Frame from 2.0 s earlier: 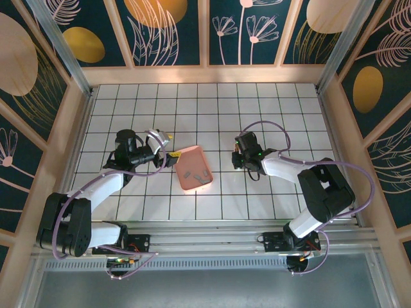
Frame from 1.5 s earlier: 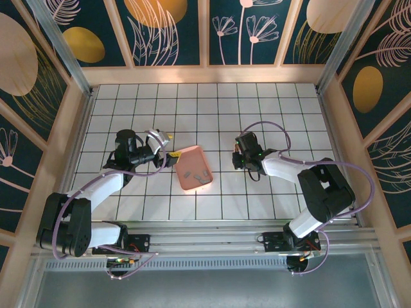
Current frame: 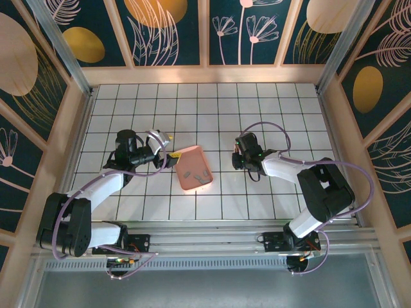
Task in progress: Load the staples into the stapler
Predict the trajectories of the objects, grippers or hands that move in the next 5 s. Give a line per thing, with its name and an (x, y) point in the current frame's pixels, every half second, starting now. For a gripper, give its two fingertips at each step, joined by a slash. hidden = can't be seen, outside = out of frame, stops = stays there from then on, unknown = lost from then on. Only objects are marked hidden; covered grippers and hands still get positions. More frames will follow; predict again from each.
robot's left gripper: (172, 139)/(181, 153) (173, 139)/(181, 153) (173, 137)/(182, 152) (171, 136)/(181, 149) (171, 137)/(181, 150) (171, 137)/(181, 150) (171, 138)/(181, 151) (171, 139)/(181, 152) (170, 138)/(180, 149) (160, 125)/(174, 130) (159, 133)/(174, 132)
robot's right gripper: (236, 160)/(241, 159) (239, 150)/(245, 151) (242, 155)/(247, 156) (241, 155)/(245, 157) (240, 160)/(244, 161) (239, 160)/(244, 162) (239, 158)/(243, 160) (238, 160)/(241, 160) (243, 148)/(248, 150) (249, 148)/(253, 150) (231, 142)/(236, 144)

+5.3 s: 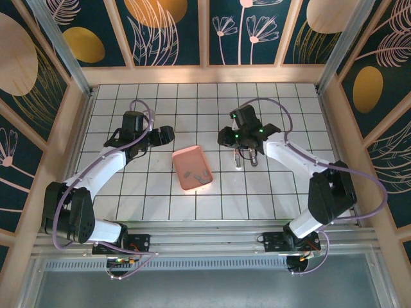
gray staple strip: (198, 177) (198, 177) hidden hidden hidden hidden hidden hidden (241, 175) (255, 187) (258, 189)
robot's left gripper: (157, 135)/(172, 132) (152, 135)/(169, 129) (139, 140)/(158, 133) (130, 155)/(149, 146) (130, 154)/(148, 145) (130, 154)/(149, 145) (129, 150)/(148, 143) (134, 131)/(153, 134) (148, 131)/(163, 142) stops
robot's right gripper: (220, 139)/(226, 140) (206, 142)/(212, 142) (194, 163)/(200, 160) (191, 173)/(197, 167) (194, 176)/(200, 171) (194, 177)/(199, 173) (194, 175)/(197, 173) (206, 159)/(210, 158) (246, 177)/(250, 177) (257, 187)/(261, 188) (254, 181)/(261, 184)

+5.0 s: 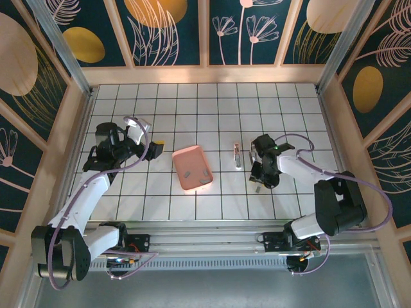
robot's left gripper: (148, 129)/(163, 141) (148, 129)/(163, 141) (148, 129)/(163, 141) (148, 128)/(163, 140) (146, 128)/(162, 139) (146, 129)/(162, 138) (149, 128)/(164, 137) (155, 126)/(168, 137) (171, 118)/(182, 132) (177, 116)/(188, 130) (177, 116)/(188, 129)
robot's right gripper: (254, 181)/(261, 184) (255, 184)/(262, 187) (256, 186)/(261, 188) (256, 187)/(260, 188) (257, 187)/(260, 188) (258, 178)/(261, 180) (259, 166)/(262, 167) (259, 154)/(261, 154) (255, 153)/(258, 153) stops

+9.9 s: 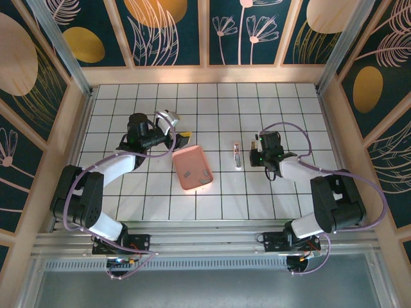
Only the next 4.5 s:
robot's left gripper: (181, 119)/(191, 132) (181, 119)/(191, 133) (181, 119)/(191, 133) (181, 119)/(191, 133) (181, 119)/(191, 133) (181, 119)/(191, 133) (181, 119)/(191, 133) (189, 111)/(201, 125) (223, 105)/(234, 117) (254, 119)/(265, 128)
robot's right gripper: (253, 155)/(256, 155) (253, 156)/(256, 156) (253, 157)/(256, 157) (252, 157)/(256, 157) (253, 152)/(259, 153) (256, 156)/(261, 158) (255, 159)/(259, 161) (261, 153)/(266, 156) (264, 163)/(266, 168) (261, 161)/(263, 165)

